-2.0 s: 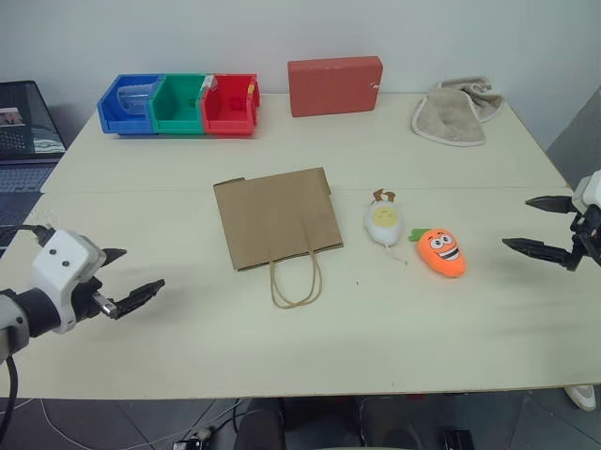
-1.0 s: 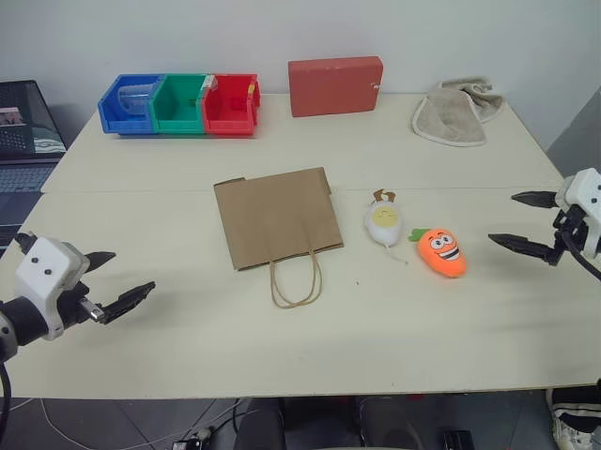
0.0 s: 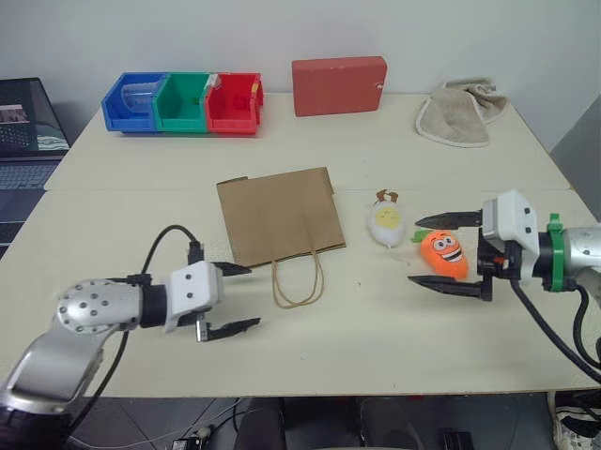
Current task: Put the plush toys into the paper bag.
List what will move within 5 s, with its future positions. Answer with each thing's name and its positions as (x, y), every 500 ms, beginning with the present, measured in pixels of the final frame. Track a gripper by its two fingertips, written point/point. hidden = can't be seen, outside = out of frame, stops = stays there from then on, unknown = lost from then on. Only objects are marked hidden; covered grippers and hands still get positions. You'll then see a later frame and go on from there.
brown paper bag: (282, 219) (285, 219) (285, 219) (285, 219) (289, 219) (290, 218) (291, 219) (289, 219) (291, 219) stops
orange carrot plush toy: (442, 253) (446, 255) (446, 255) (446, 255) (448, 256) (450, 257) stops
left gripper: (252, 271)/(260, 320) (281, 287)/(283, 318) (286, 304)/(286, 307) (290, 302)/(290, 314) (293, 303)/(292, 313) (296, 304)/(296, 308) (298, 295)/(297, 308) (295, 283)/(293, 318) (285, 297)/(282, 334) (291, 295)/(288, 330) (296, 298)/(295, 321)
right gripper: (415, 223)/(408, 278) (404, 238)/(397, 292) (408, 233)/(399, 287) (408, 232)/(400, 287) (408, 234)/(399, 288) (408, 231)/(400, 286) (405, 230)/(396, 285) (400, 234)/(389, 287) (397, 239)/(386, 292) (396, 241)/(385, 293) (394, 249)/(386, 304)

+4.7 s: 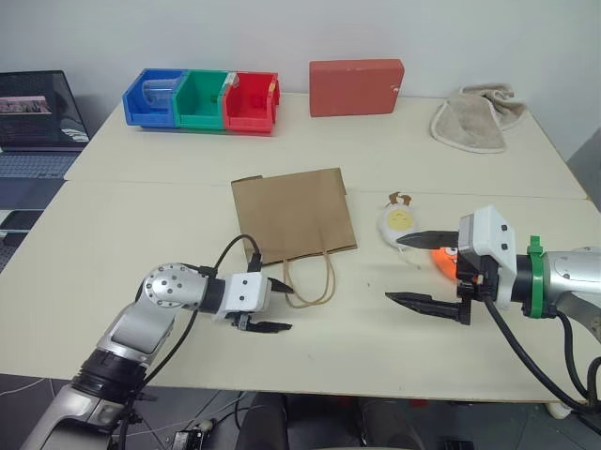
brown paper bag: (294, 220) (294, 220) (294, 217) (295, 208) (294, 210) (299, 210) (299, 206) (298, 201) (297, 196) (302, 200) (302, 200)
white and yellow plush toy: (398, 224) (398, 224) (397, 224) (394, 222) (391, 221) (392, 221) (391, 221) (389, 221) (388, 220) (387, 220) (391, 213)
left gripper: (295, 292)/(292, 326) (297, 302)/(296, 318) (304, 287)/(304, 292) (317, 234)/(317, 240) (316, 229)/(316, 233) (313, 196)/(313, 200) (313, 182)/(313, 187) (314, 174)/(313, 179) (315, 166)/(314, 171) (312, 179)/(312, 184) (311, 179)/(310, 183)
right gripper: (395, 241)/(385, 293) (393, 254)/(387, 312) (384, 260)/(380, 313) (366, 254)/(357, 288) (316, 236)/(314, 241) (307, 218)/(298, 234) (313, 213)/(300, 238) (322, 210)/(305, 242) (331, 207)/(310, 247) (392, 218)/(376, 250) (397, 219)/(388, 234)

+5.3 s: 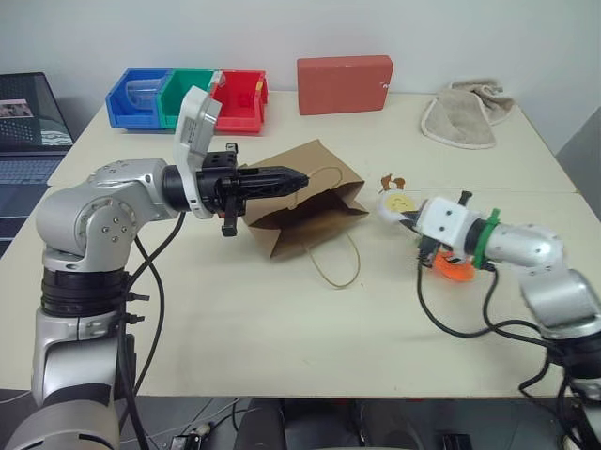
white and yellow plush toy: (396, 202) (330, 229) (295, 209) (293, 222) stops
orange carrot plush toy: (447, 255) (444, 254) hidden (450, 256) (447, 254) (443, 251) (401, 233) (349, 212) (314, 207) stops
left gripper: (309, 178)/(308, 183) (307, 177)/(307, 182) (308, 178)/(308, 183) (312, 178)/(312, 183) (312, 178)/(312, 183) (313, 178)/(313, 183) (311, 176)/(311, 180) (308, 173)/(308, 177) (306, 168)/(306, 173) (304, 161)/(304, 166) (302, 154)/(302, 159)
right gripper: (401, 213)/(398, 221) (343, 231)/(340, 242) (300, 210)/(296, 216) (323, 200)/(312, 244) (387, 222)/(378, 252) (452, 245)/(445, 261) (406, 232)/(403, 242) (352, 211)/(348, 220) (320, 195)/(315, 212) (332, 218)/(328, 229) (345, 240)/(342, 247)

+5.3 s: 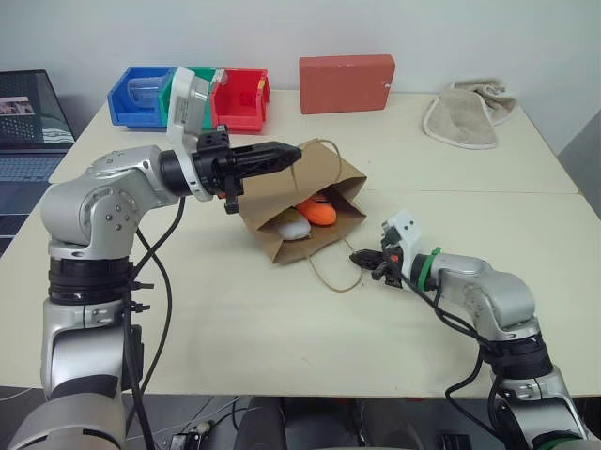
brown paper bag: (301, 201) (313, 195) (328, 189) (343, 183) (346, 184) (347, 186) (344, 188) (350, 189) (356, 191) (358, 194) (359, 195)
white and yellow plush toy: (291, 222) hidden hidden hidden hidden hidden hidden hidden (345, 202) (347, 203) hidden
orange carrot plush toy: (314, 208) hidden hidden hidden hidden hidden hidden hidden (370, 187) stops
left gripper: (301, 150)/(301, 155) (285, 133)/(292, 143) (269, 127)/(283, 143) (253, 120)/(274, 143) (274, 150)/(293, 171) (283, 165)/(298, 189) (286, 179)/(300, 209) (298, 184)/(318, 215) (310, 185)/(332, 217) (317, 192)/(341, 226) (326, 188)/(349, 215)
right gripper: (352, 254)/(349, 258) (377, 222)/(370, 235) (405, 189)/(391, 216) (433, 157)/(412, 197) (400, 174)/(384, 223) (402, 184)/(387, 233) (402, 189)/(389, 238) (398, 193)/(384, 244) (393, 202)/(379, 251) stops

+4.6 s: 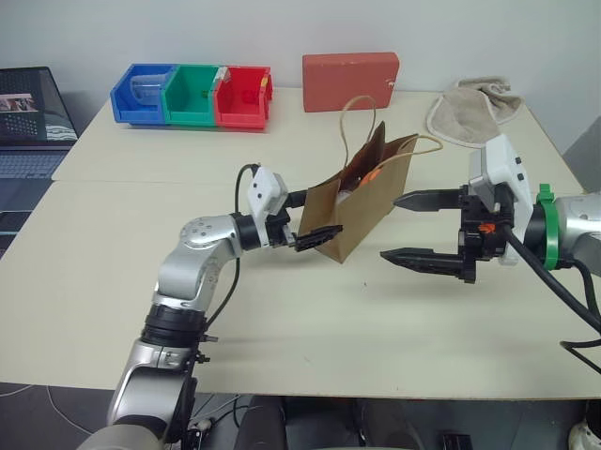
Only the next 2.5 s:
brown paper bag: (358, 194) (360, 195) (370, 208) (380, 221) (403, 233) (400, 231)
left gripper: (318, 194)/(343, 228) (328, 187)/(350, 212) (337, 195)/(349, 210) (346, 203)/(347, 209) (356, 207)/(361, 226) (290, 203)/(299, 239)
right gripper: (393, 202)/(379, 254) (393, 203)/(380, 254) (431, 201)/(411, 252) (469, 198)/(442, 249) (490, 216)/(459, 268) (512, 203)/(484, 253)

